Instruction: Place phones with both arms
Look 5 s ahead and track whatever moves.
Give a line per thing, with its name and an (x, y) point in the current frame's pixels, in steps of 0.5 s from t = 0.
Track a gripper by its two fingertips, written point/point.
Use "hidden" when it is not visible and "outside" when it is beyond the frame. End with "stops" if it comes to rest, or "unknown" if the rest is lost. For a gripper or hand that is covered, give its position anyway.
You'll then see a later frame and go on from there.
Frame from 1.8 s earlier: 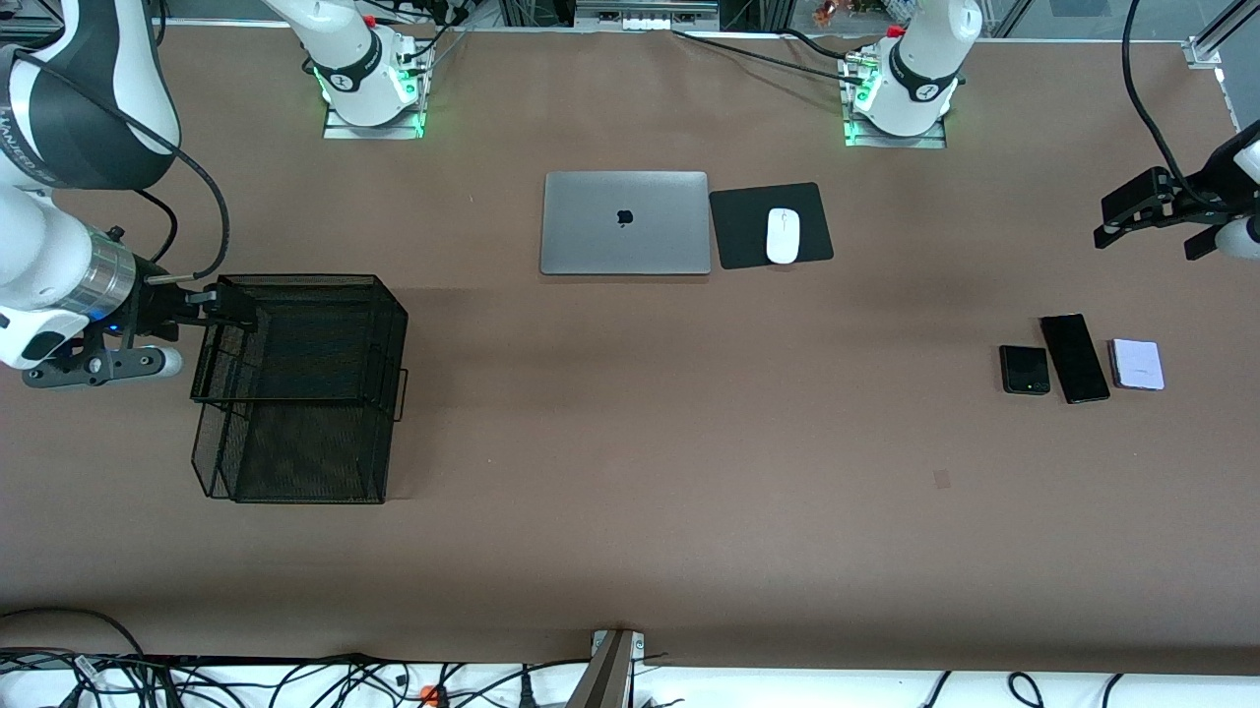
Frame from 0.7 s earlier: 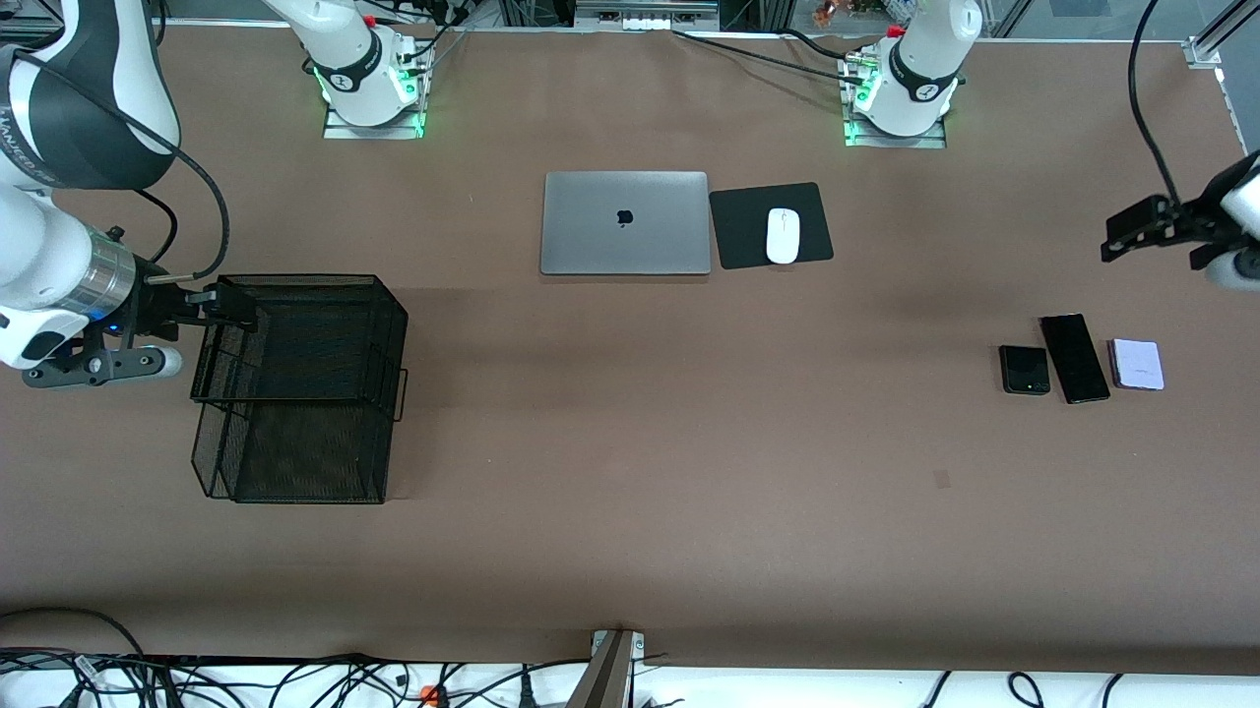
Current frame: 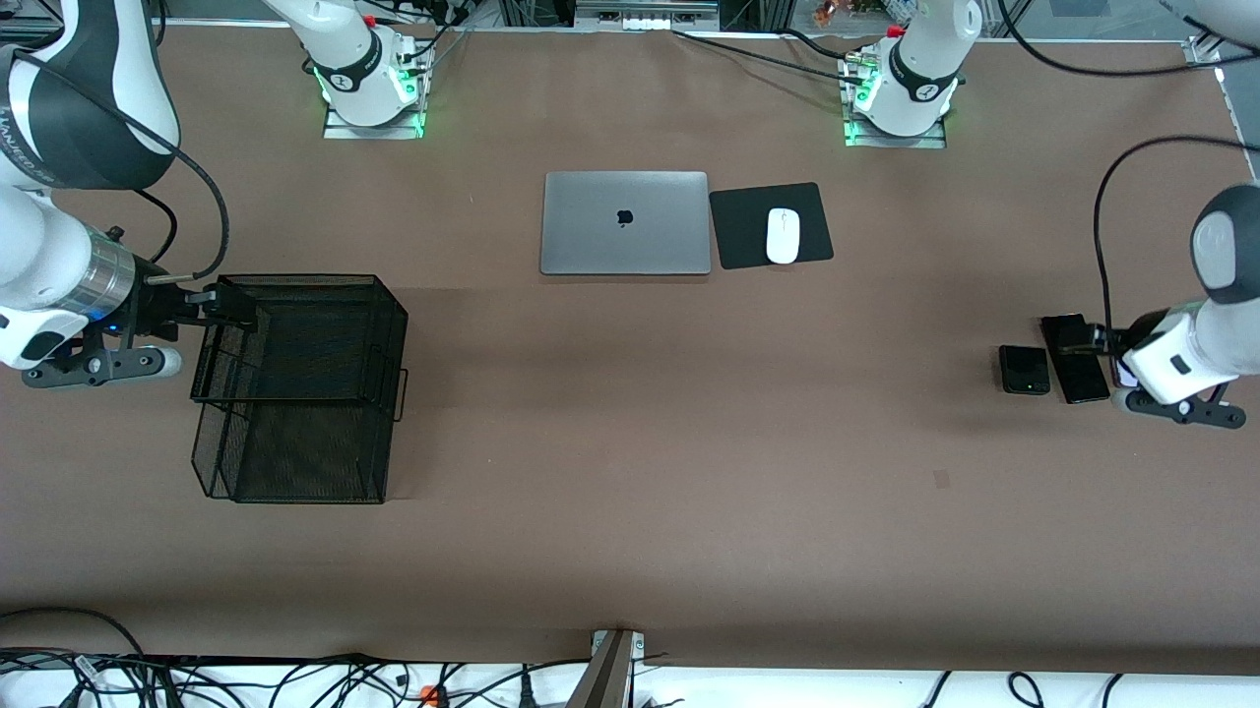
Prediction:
small square black phone: (1024, 370) (1024, 370) (1024, 370) (1024, 370) (1024, 370) (1024, 370) (1014, 372) (959, 386) (903, 401) hidden hidden
robot's left gripper: (1063, 344)/(1128, 356) (1030, 379)/(1087, 389) (1021, 372)/(1074, 376) (1006, 370)/(1057, 373) (999, 369)/(1049, 372) (999, 371)/(1041, 373) (1000, 371)/(1041, 373) (999, 392)/(1042, 390) (892, 407)/(937, 403) (742, 384)/(787, 376) (644, 367)/(687, 366)

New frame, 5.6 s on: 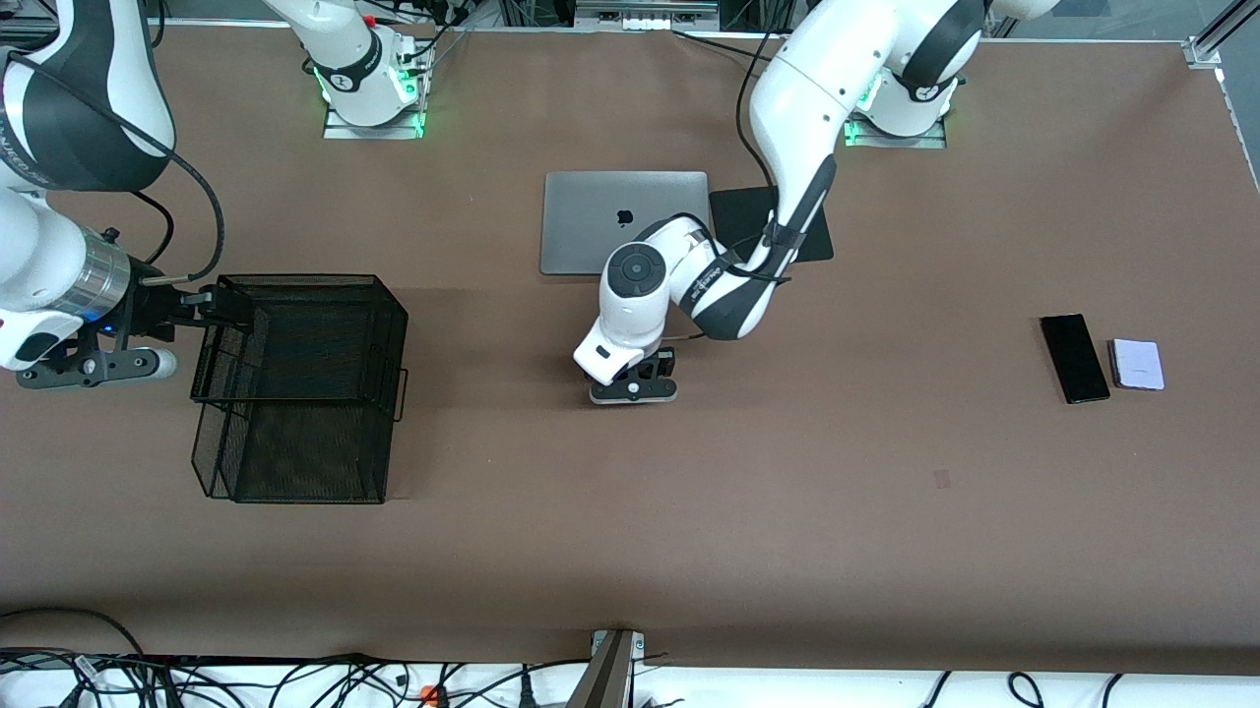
robot's left gripper: (604, 379)/(646, 378) (597, 381)/(647, 378) (675, 392)/(729, 386) (824, 384)/(884, 391) (1010, 392)/(1071, 408) (1098, 387)/(1157, 390) (1087, 375)/(1136, 368) (1066, 374)/(1111, 363) (1059, 369)/(1103, 358) stops
robot's right gripper: (175, 335)/(247, 327) (175, 335)/(247, 328) (180, 335)/(251, 327) (392, 329)/(459, 327) (577, 350)/(636, 345) (600, 376)/(652, 369) stops

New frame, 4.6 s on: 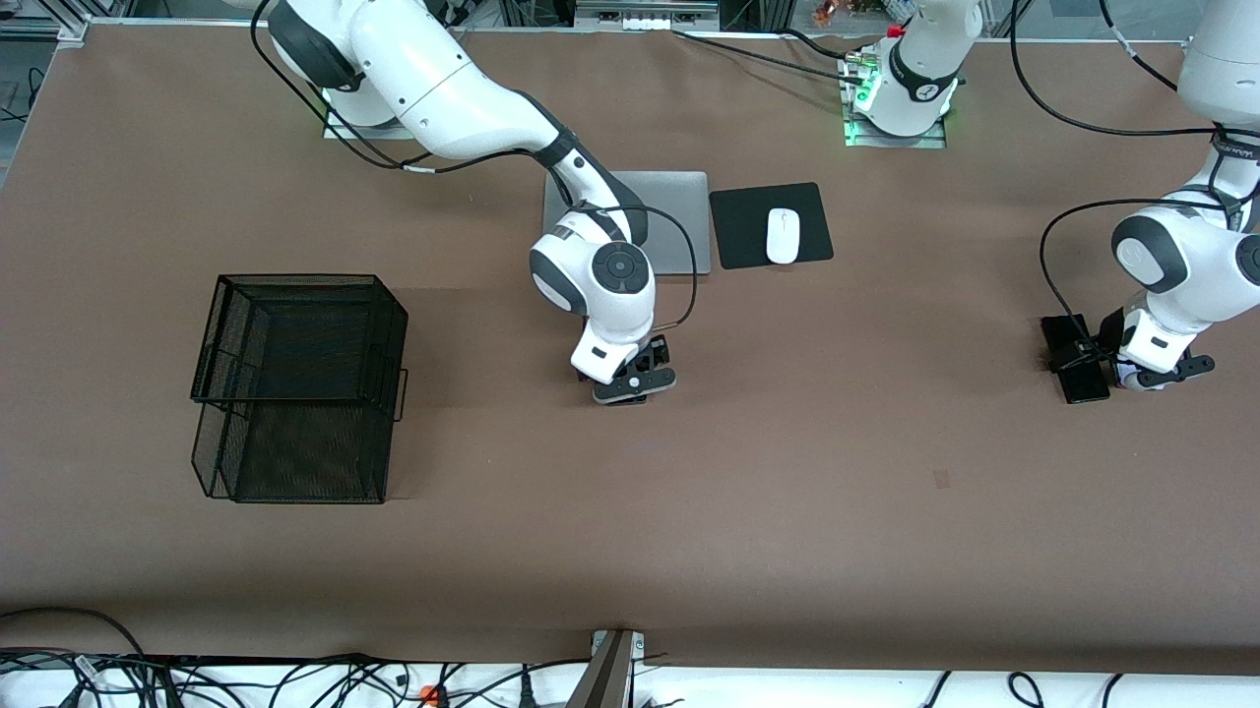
small square black phone: (624, 380) (624, 380) (624, 389) (464, 380) (310, 365) (261, 343) (266, 342) (268, 346) (268, 346) (268, 346) hidden
long black smartphone: (1075, 358) (1075, 358) (1077, 360) (1082, 364) (1048, 381) (912, 393) (775, 385) (657, 385) (624, 378) stops
robot's left gripper: (1055, 368)/(1099, 356) (1055, 370)/(1097, 358) (1060, 370)/(1096, 360) (1057, 369)/(1092, 359) (1033, 394)/(1074, 385) (897, 401)/(943, 398) (743, 378)/(788, 372) (634, 387)/(679, 384) (602, 383)/(643, 380) (596, 389)/(646, 381) (652, 384)/(707, 377)
robot's right gripper: (598, 381)/(646, 370) (601, 381)/(646, 371) (600, 388)/(642, 379) (451, 398)/(507, 399) (263, 370)/(322, 370) (237, 330)/(289, 331) (238, 337)/(289, 339) (235, 339)/(286, 342) (219, 349)/(279, 352) (232, 348)/(293, 350) (350, 357)/(414, 353)

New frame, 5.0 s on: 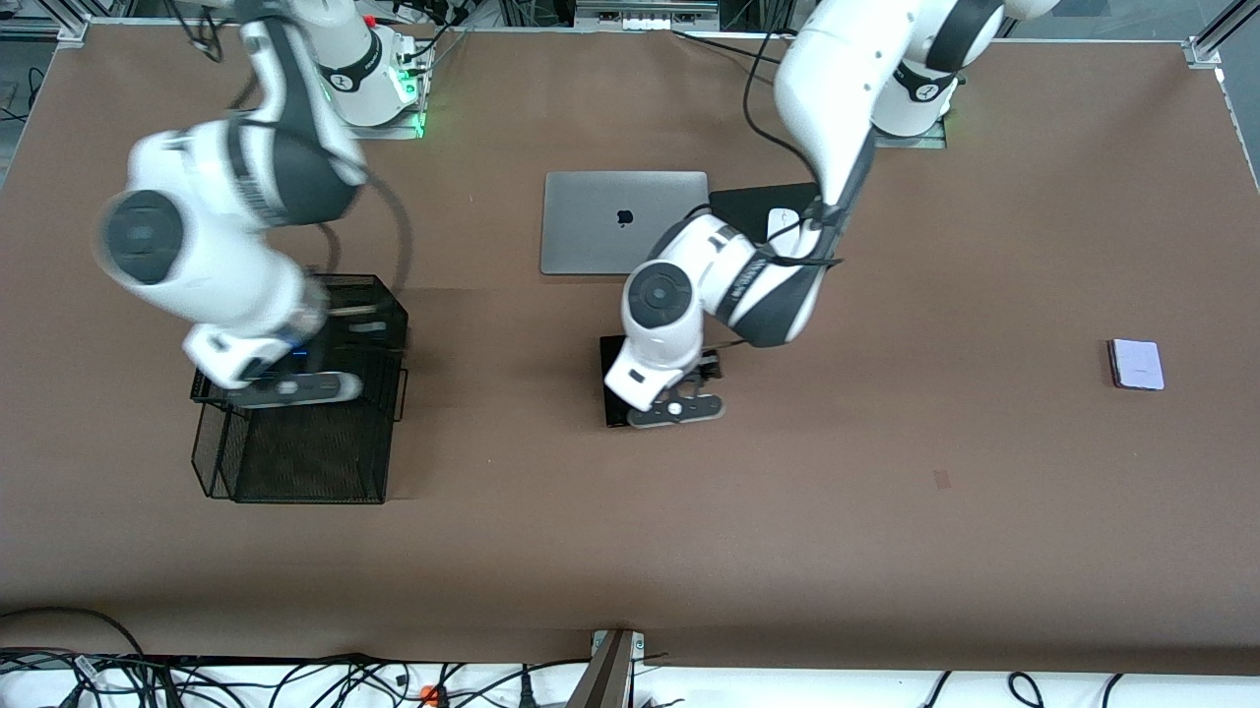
long black smartphone: (624, 380) (624, 380) (624, 380) (624, 380) (624, 380) (617, 385) (568, 402) (428, 401) (323, 371) (314, 354) (328, 354)
robot's left gripper: (644, 386)/(698, 379) (758, 386)/(814, 386) (927, 396)/(987, 407) (1070, 392)/(1133, 400) (1147, 368)/(1207, 369) (1135, 369)/(1189, 372) (1130, 368)/(1182, 373) (1122, 371)/(1173, 376) (1115, 368)/(1165, 372) (1118, 370)/(1161, 372) (1113, 372)/(1155, 375)
robot's right gripper: (334, 357)/(398, 353) (538, 365)/(597, 364) (604, 377)/(655, 372) (599, 382)/(649, 373) (602, 382)/(648, 372) (604, 382)/(644, 373) (555, 401)/(600, 396) (405, 397)/(461, 390) (272, 362)/(326, 357) (296, 330)/(343, 327) (304, 348)/(350, 346)

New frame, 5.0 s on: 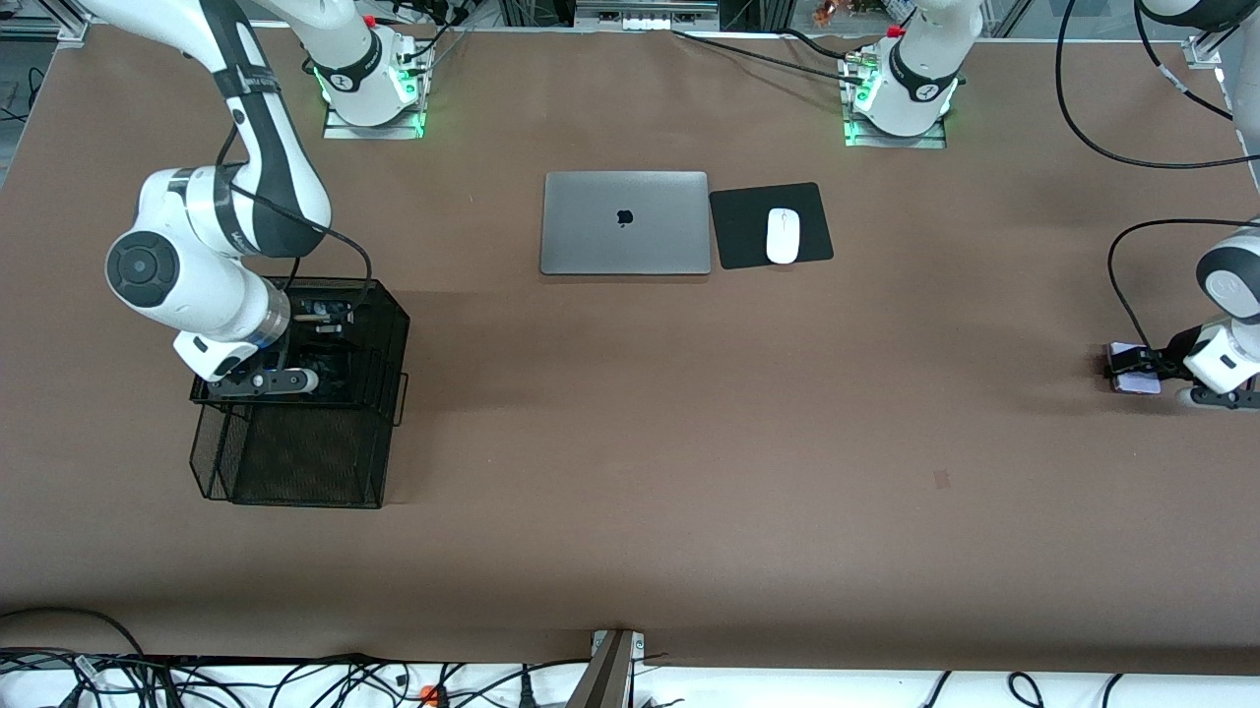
lavender flip phone: (1134, 368) (1086, 400) (938, 414) (807, 389) hidden hidden hidden hidden (646, 382) stops
robot's left gripper: (1111, 373)/(1153, 376) (1064, 407)/(1107, 407) (913, 425)/(958, 420) (776, 396)/(821, 389) (668, 382)/(713, 377) (619, 396)/(662, 389) (609, 393)/(657, 384) (649, 392)/(701, 381) (819, 386)/(884, 379) (1019, 364)/(1095, 365) (1110, 281)/(1195, 288)
robot's right gripper: (304, 349)/(350, 347) (306, 351)/(353, 349) (290, 354)/(348, 351) (285, 354)/(346, 350) (309, 360)/(372, 360) (309, 360)/(372, 360) (309, 360)/(372, 360) (355, 352)/(419, 352) (515, 354)/(577, 351) (612, 374)/(665, 367) (613, 387)/(663, 375)

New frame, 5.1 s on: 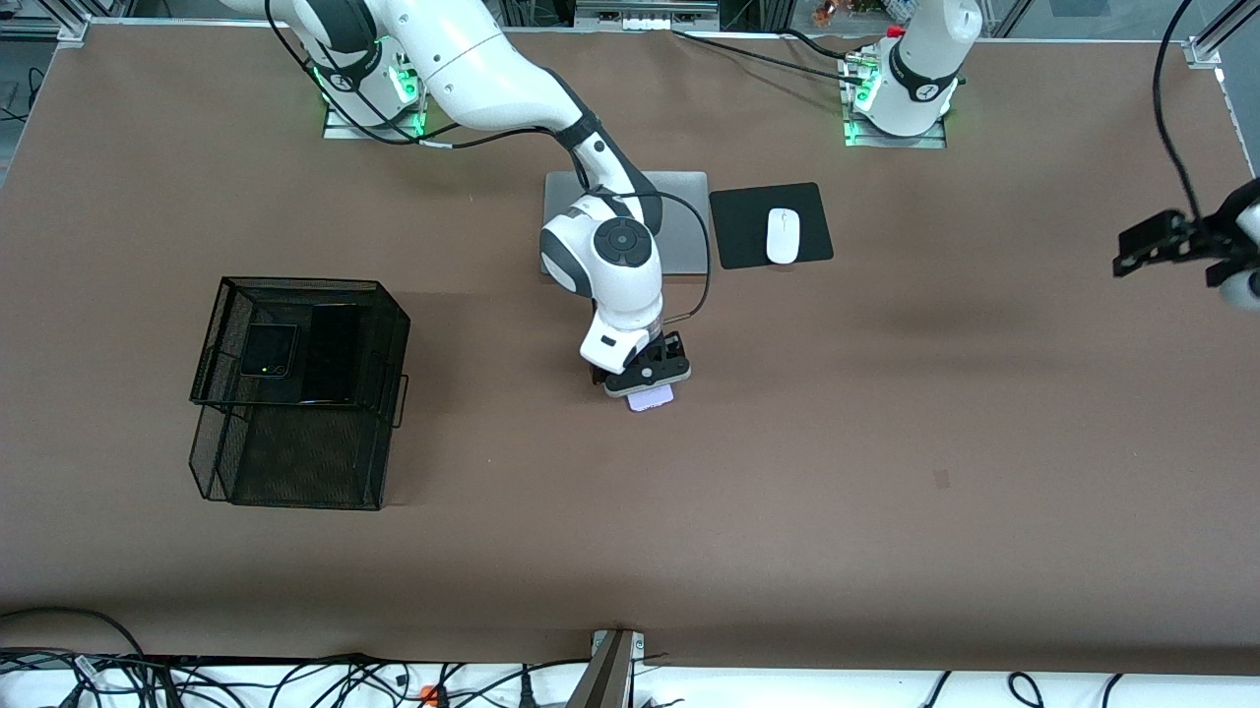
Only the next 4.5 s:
lavender flip phone: (646, 382) (646, 382) (646, 383) (535, 411) (341, 432) (257, 460) (255, 467) (259, 463) stops
robot's left gripper: (1119, 267)/(1205, 276) (1071, 243)/(1154, 262) (1050, 237)/(1132, 253) (1076, 237)/(1159, 248) (1078, 230)/(1162, 238) (1083, 219)/(1168, 227) stops
robot's right gripper: (614, 387)/(664, 374) (619, 387)/(668, 373) (624, 390)/(665, 379) (552, 410)/(602, 405) (299, 436)/(359, 425) (218, 463)/(273, 458) (225, 463)/(276, 461) (231, 458)/(285, 457) (211, 463)/(273, 460) (164, 387)/(232, 385)

